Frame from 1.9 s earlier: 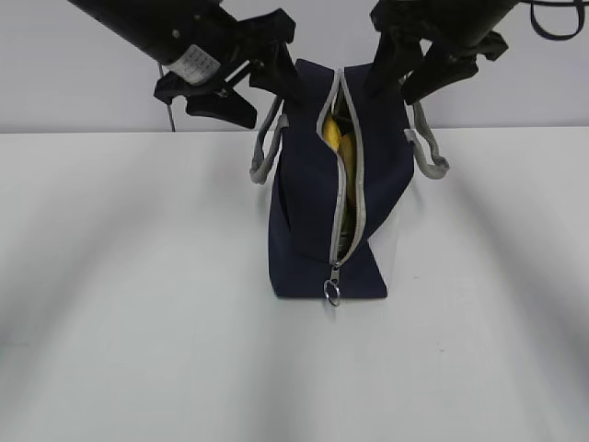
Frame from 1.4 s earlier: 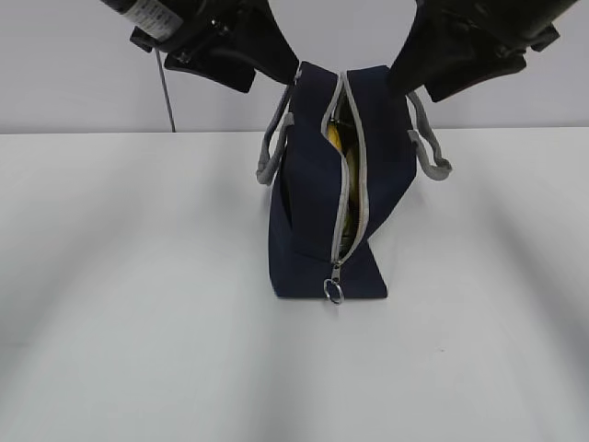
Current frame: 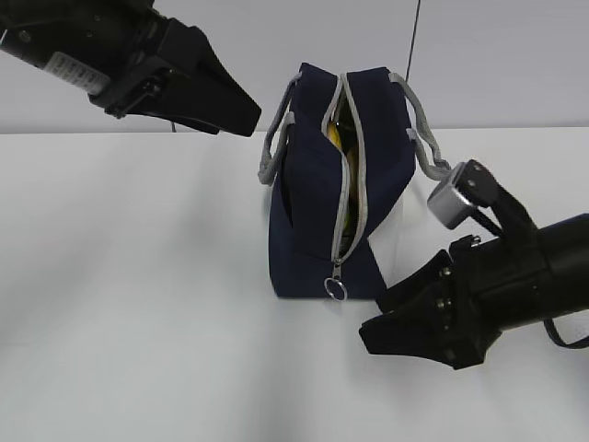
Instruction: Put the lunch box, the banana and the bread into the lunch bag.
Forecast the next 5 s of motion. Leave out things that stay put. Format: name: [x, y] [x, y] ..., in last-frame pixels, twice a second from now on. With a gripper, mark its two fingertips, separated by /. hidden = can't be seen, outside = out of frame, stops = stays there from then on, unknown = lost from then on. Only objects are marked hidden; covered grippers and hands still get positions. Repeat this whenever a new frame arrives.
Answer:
navy lunch bag: [337, 181] [337, 181] [337, 181] [337, 181] [336, 181] [336, 181] [339, 183] [338, 183] [338, 181] [339, 175] [337, 167]
robot's left gripper: [227, 122]/[254, 123] [228, 122]/[254, 123] [225, 124]/[252, 125] [224, 125]/[250, 127] [224, 125]/[250, 127] [224, 125]/[250, 127] [224, 125]/[250, 127] [224, 125]/[250, 127] [224, 125]/[250, 127] [224, 138]/[246, 140] [225, 140]/[245, 145]
robot's right gripper: [366, 341]/[378, 311] [350, 325]/[363, 296] [338, 317]/[352, 292] [331, 319]/[344, 297] [328, 307]/[339, 286] [331, 299]/[336, 290] [334, 299]/[334, 299] [353, 300]/[353, 300] [360, 263]/[360, 263] [358, 208]/[358, 208] [350, 143]/[350, 143]

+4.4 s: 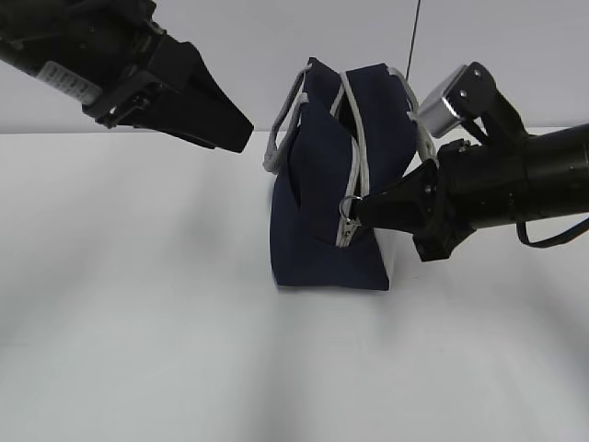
navy lunch bag: [340, 176] [337, 168] [337, 160] [338, 156] [337, 157] [337, 159] [339, 161] [341, 162] [341, 169] [341, 183] [341, 192]
robot's left gripper: [224, 137]/[247, 139] [225, 140]/[245, 145] [225, 139]/[244, 147] [259, 152]/[276, 165] [287, 181]/[309, 198] [298, 168]/[320, 186] [309, 173]/[316, 178] [316, 175]/[316, 176] [316, 197]/[317, 197] [317, 224]/[317, 224] [318, 238]/[319, 239]
robot's right gripper: [359, 215]/[359, 215] [351, 150]/[351, 150] [355, 92]/[355, 92] [359, 79]/[359, 79] [353, 91]/[353, 91] [353, 93]/[353, 93] [352, 95]/[352, 95] [351, 79]/[351, 79] [351, 41]/[351, 41] [357, 67]/[357, 67] [351, 61]/[351, 61]

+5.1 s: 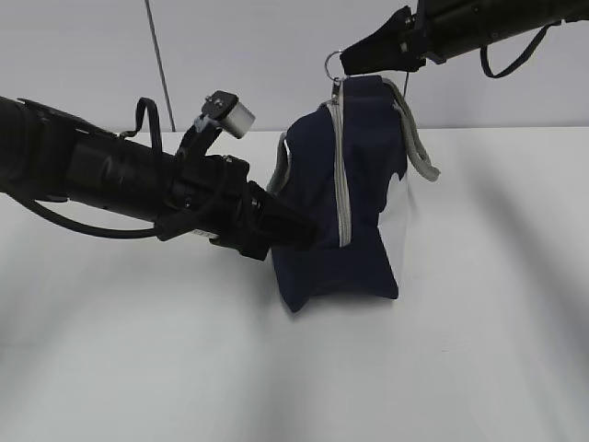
navy lunch bag: [341, 194] [339, 198] [338, 200] [338, 201] [337, 202] [338, 204] [341, 207] [347, 217] [344, 225] [341, 232] [341, 232]
robot's left gripper: [319, 239]/[319, 240] [312, 222]/[327, 220] [280, 165]/[300, 133] [301, 158]/[324, 132] [312, 151]/[313, 150] [319, 162]/[320, 162] [327, 174]/[327, 173] [335, 193]/[335, 193] [327, 206]/[327, 206] [241, 172]/[262, 138] [258, 112]/[278, 76]
robot's right gripper: [348, 63]/[348, 63] [346, 63]/[346, 63] [352, 74]/[352, 74] [352, 74]/[352, 74] [353, 74]/[353, 74] [351, 69]/[351, 69] [356, 55]/[356, 55] [346, 49]/[346, 49] [335, 77]/[335, 77] [330, 84]/[330, 84] [331, 86]/[331, 86]

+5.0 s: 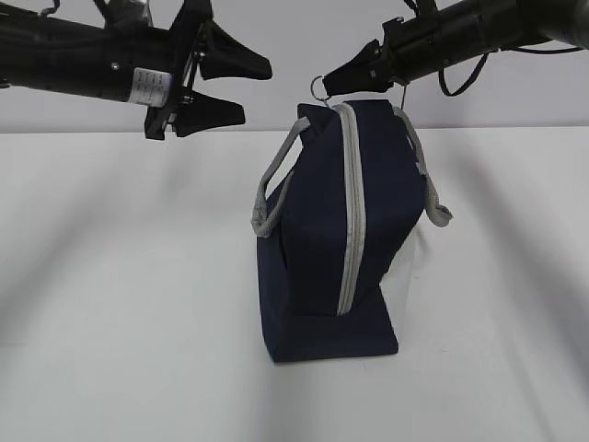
robot's left gripper: [253, 112]/[272, 76] [300, 127]/[324, 98] [313, 126]/[314, 125] [318, 125]/[318, 125] [336, 120]/[336, 120] [332, 98]/[332, 97] [310, 107]/[336, 91] [243, 124]/[273, 106] [202, 167]/[238, 154] [131, 122]/[173, 120] [24, 131]/[74, 135]
robot's right gripper: [331, 86]/[331, 86] [331, 87]/[331, 87] [330, 88]/[330, 88] [332, 96]/[332, 96] [331, 99]/[331, 99] [332, 120]/[332, 120] [315, 72]/[328, 68] [339, 44]/[359, 56] [385, 57]/[418, 71] [412, 102]/[450, 117] [500, 128]/[550, 138]

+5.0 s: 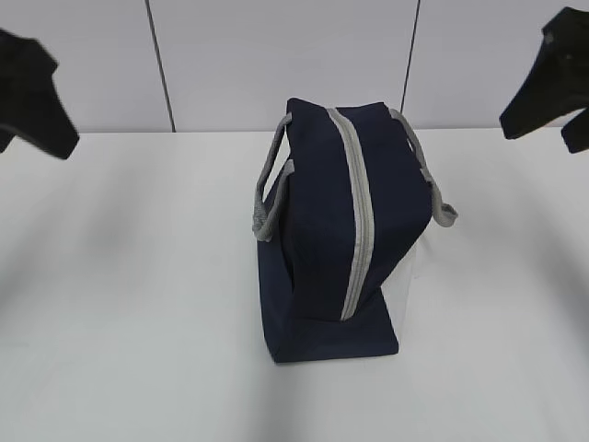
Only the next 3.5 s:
robot's left gripper: [11, 141]/[62, 145] outside outside stops
robot's right gripper: [508, 132]/[559, 141] outside outside outside outside outside outside outside

